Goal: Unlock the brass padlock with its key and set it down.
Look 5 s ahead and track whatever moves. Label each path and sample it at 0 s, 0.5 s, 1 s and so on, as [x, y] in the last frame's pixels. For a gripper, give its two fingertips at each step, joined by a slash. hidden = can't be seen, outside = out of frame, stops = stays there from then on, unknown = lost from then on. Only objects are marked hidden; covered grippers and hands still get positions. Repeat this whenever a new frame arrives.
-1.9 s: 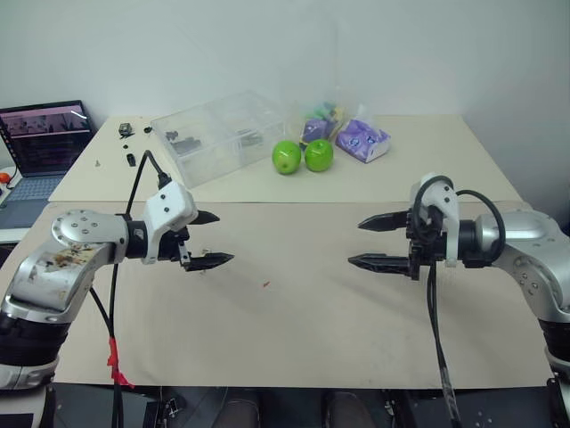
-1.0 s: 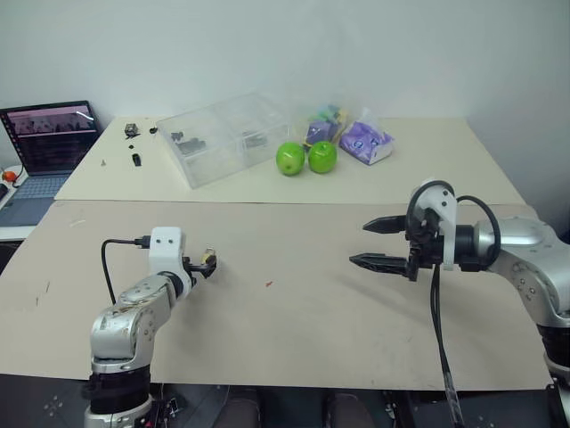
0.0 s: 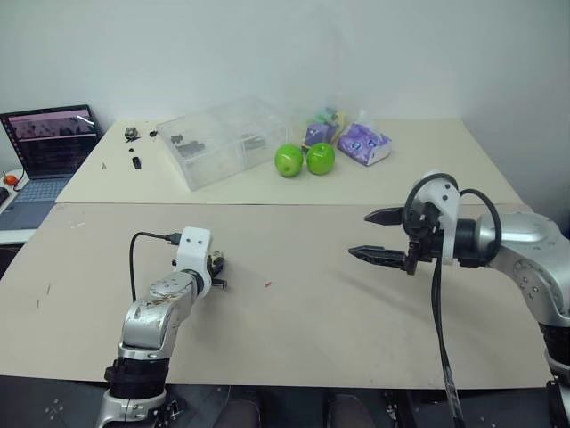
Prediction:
brass padlock: [215, 259] [260, 264] [276, 276] [273, 284] [268, 286] [267, 285] [266, 284] [262, 284] [260, 284] [257, 278] [271, 267]
small silver key: hidden hidden hidden hidden [255, 285] [254, 284] [253, 283] [248, 284] [247, 284] [244, 277] [260, 266]
left gripper: [209, 259]/[222, 261] [260, 261]/[267, 270] [279, 270]/[282, 281] [277, 276]/[278, 300] [260, 241]/[263, 279] [226, 225]/[230, 264] [205, 244]/[208, 284] [191, 256]/[193, 297] [191, 251]/[193, 291] [191, 250]/[193, 291] [203, 242]/[209, 281]
right gripper: [363, 219]/[348, 251] [372, 217]/[353, 249] [380, 218]/[358, 249] [385, 218]/[361, 248] [377, 232]/[359, 267] [331, 255]/[324, 292] [290, 256]/[286, 290] [267, 254]/[261, 286] [258, 266]/[252, 298] [252, 269]/[249, 284] [267, 259]/[264, 272]

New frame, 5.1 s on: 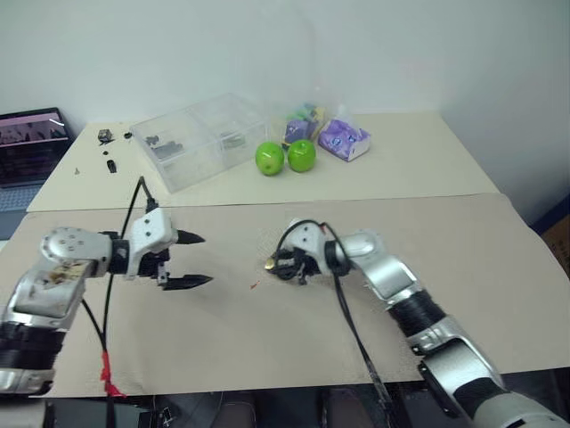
brass padlock: [275, 264] [310, 262] [327, 242] [331, 252] [334, 234] [334, 216] stops
small silver key: [264, 263] [294, 260] [311, 239] [315, 249] [317, 229] [316, 211] stops
left gripper: [206, 240]/[213, 278] [266, 231]/[280, 259] [277, 256]/[283, 267] [293, 241]/[298, 247] [300, 223]/[303, 226] [302, 216]/[304, 219] [309, 204]/[312, 207] [314, 205]/[316, 207] stops
right gripper: [271, 257]/[268, 270] [304, 254]/[301, 269] [322, 234]/[318, 250] [325, 243]/[322, 260] [328, 224]/[323, 240] [328, 205]/[323, 224] stops

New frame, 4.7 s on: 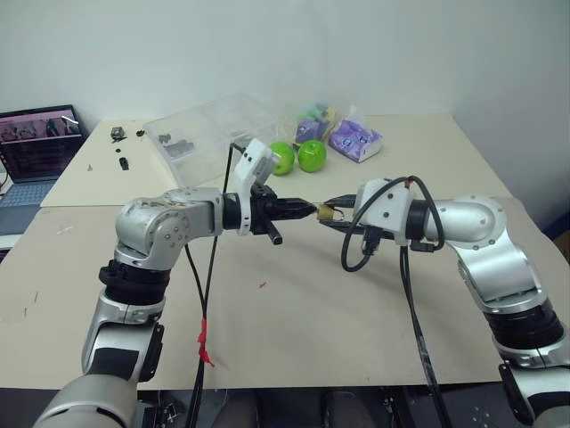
brass padlock: [330, 213] [331, 213] [332, 210] [332, 207] [331, 209] [329, 211] [328, 214] [320, 211] [305, 210] [306, 219] [312, 219]
left gripper: [315, 208]/[317, 210] [318, 208]/[319, 211] [320, 209]/[321, 212] [320, 209]/[323, 211] [325, 207]/[327, 210] [326, 208]/[329, 211] [328, 210]/[330, 213] [321, 207]/[324, 210] [304, 204]/[306, 207] [305, 214]/[308, 216] [311, 214]/[314, 216]
right gripper: [323, 202]/[319, 222] [325, 204]/[321, 223] [326, 200]/[322, 219] [325, 196]/[321, 215] [324, 198]/[319, 217] [323, 197]/[318, 220] [322, 197]/[316, 222] [332, 201]/[323, 232] [349, 213]/[338, 243] [336, 223]/[332, 231] [326, 224]/[325, 226]

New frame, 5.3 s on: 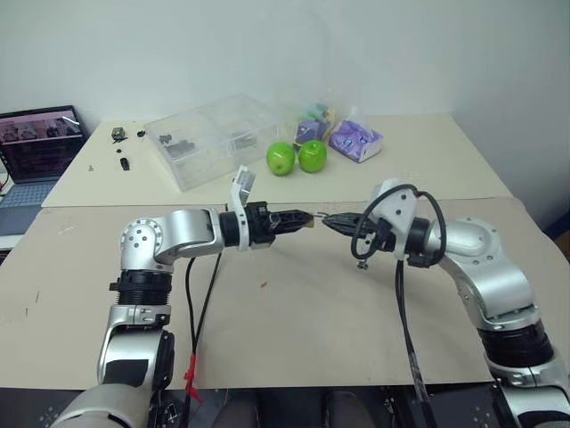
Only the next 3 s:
brass padlock: [313, 219] [315, 220] [313, 222] [297, 222] [279, 256] [285, 278] [287, 292]
left gripper: [312, 216]/[314, 218] [314, 217]/[317, 218] [314, 220]/[317, 222] [297, 220]/[300, 222] [279, 255]/[281, 257] [285, 276]/[288, 276] [289, 291]/[294, 285]
right gripper: [322, 218]/[322, 221] [322, 218]/[322, 220] [328, 215]/[327, 218] [342, 232]/[341, 235] [349, 226]/[340, 250] [350, 217]/[335, 249] [351, 211]/[332, 248]

